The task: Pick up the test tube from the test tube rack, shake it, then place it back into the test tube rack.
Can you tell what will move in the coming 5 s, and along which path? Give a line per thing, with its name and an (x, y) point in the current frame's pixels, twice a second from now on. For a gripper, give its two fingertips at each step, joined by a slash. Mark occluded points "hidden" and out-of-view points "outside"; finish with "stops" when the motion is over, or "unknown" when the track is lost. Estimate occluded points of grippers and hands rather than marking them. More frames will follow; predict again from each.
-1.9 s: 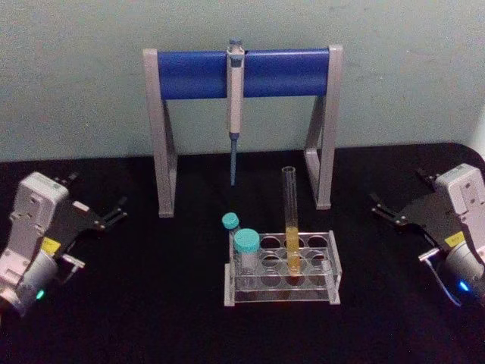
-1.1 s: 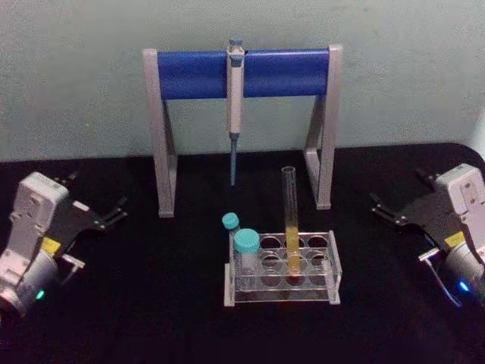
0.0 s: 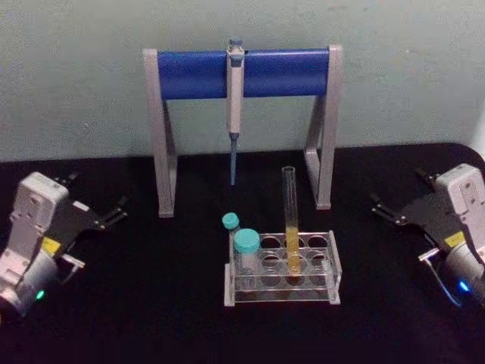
robot's right gripper: (376, 194)/(420, 170) (376, 194)/(420, 170) (376, 194)/(420, 170) (370, 196)/(413, 173) (330, 211)/(370, 187) (296, 220)/(333, 195) (277, 217)/(310, 191) (268, 212)/(301, 186) (270, 210)/(299, 188) (279, 204)/(292, 193) (282, 202)/(290, 196)

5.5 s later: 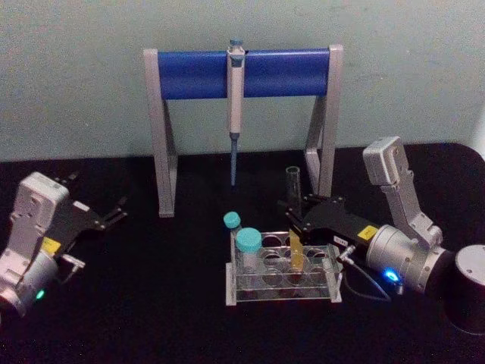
glass test tube with yellow liquid: (295, 221) (297, 197) (299, 174) (300, 154) (303, 153) (315, 165) (289, 167) (290, 152) (312, 152) (324, 164) (284, 166)
robot's right gripper: (283, 201)/(291, 195) (286, 191)/(294, 184) (288, 164)/(297, 157) (288, 136)/(297, 129) (292, 132)/(302, 125) (309, 149)/(318, 142) (273, 147)/(282, 140) (280, 130)/(289, 124) (301, 130)/(310, 123) (312, 144)/(322, 138) (272, 147)/(282, 140)

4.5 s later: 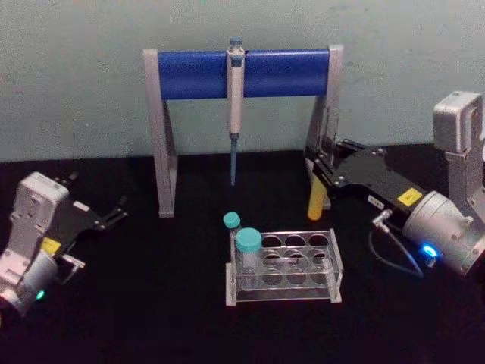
glass test tube with yellow liquid: (324, 164) (284, 166) (287, 150) (306, 144) (320, 149) (315, 172) (277, 166) (289, 150) (296, 148) stops
robot's right gripper: (312, 144)/(322, 138) (272, 147)/(282, 140) (279, 130)/(288, 123) (296, 126)/(305, 119) (309, 130)/(319, 124) (303, 153)/(313, 146) (264, 147)/(273, 140) (279, 132)/(288, 125) (284, 129)/(293, 123) stops

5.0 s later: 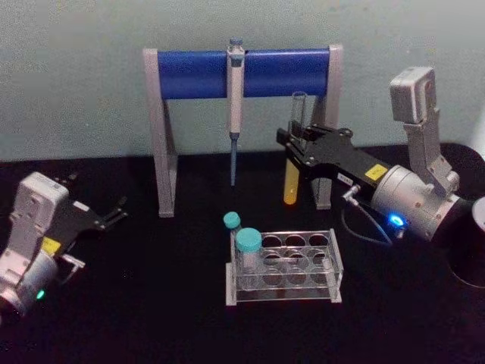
glass test tube with yellow liquid: (295, 148) (300, 154) (304, 171) (305, 188) (302, 194) (299, 201) (299, 212) (300, 218) (299, 223) (298, 225) (295, 223)
robot's right gripper: (284, 130)/(293, 123) (287, 133)/(297, 126) (293, 154)/(302, 147) (292, 171)/(301, 164) (290, 174)/(299, 166) (288, 181)/(297, 175) (288, 194)/(296, 187) (290, 201)/(299, 195) (288, 208)/(297, 201) (287, 209)/(296, 203) (281, 212)/(300, 198)

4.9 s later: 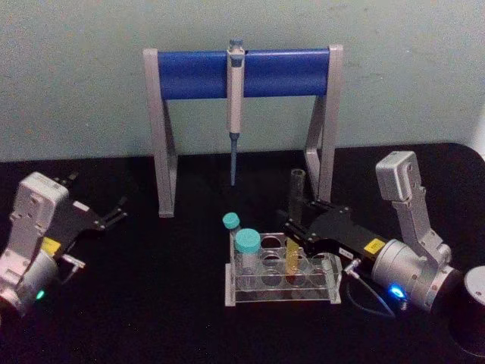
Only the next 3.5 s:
robot's right gripper: (283, 211)/(298, 199) (275, 217)/(306, 193) (274, 219)/(308, 192) (305, 224)/(343, 198) (353, 214)/(398, 194) (360, 234)/(405, 219) (346, 242)/(390, 226) (347, 241)/(391, 226)

